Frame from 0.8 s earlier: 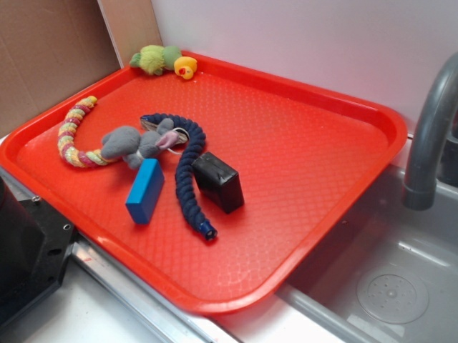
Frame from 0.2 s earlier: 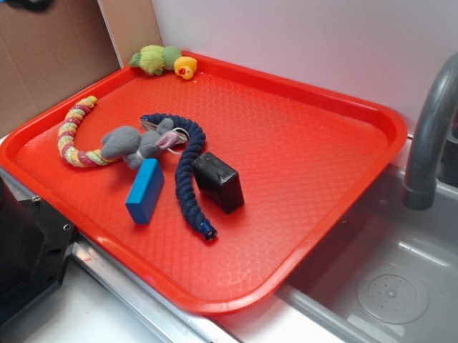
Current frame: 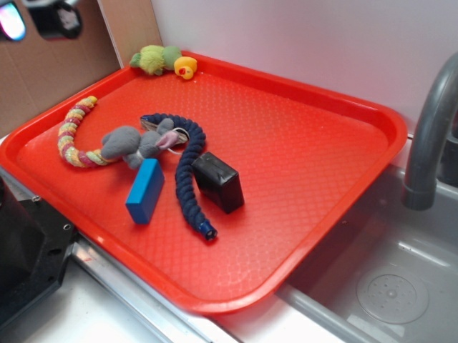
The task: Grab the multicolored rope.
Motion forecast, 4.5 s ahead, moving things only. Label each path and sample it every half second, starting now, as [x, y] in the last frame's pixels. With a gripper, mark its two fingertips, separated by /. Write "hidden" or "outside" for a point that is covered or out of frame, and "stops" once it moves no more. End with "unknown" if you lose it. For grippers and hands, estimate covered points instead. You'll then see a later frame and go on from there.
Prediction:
multicolored rope: [76, 137] [76, 137] [76, 137] [76, 137] [75, 137] [77, 143] [78, 144] [79, 145] [81, 145] [83, 145]
robot's right gripper: [19, 39]/[65, 38] [27, 105]/[79, 86] [31, 148]/[81, 130] [17, 162]/[67, 149] [14, 165]/[64, 155] [29, 167]/[80, 156] [34, 160]/[86, 147] [50, 164]/[99, 154] [70, 161]/[97, 155] [68, 137]/[88, 131]

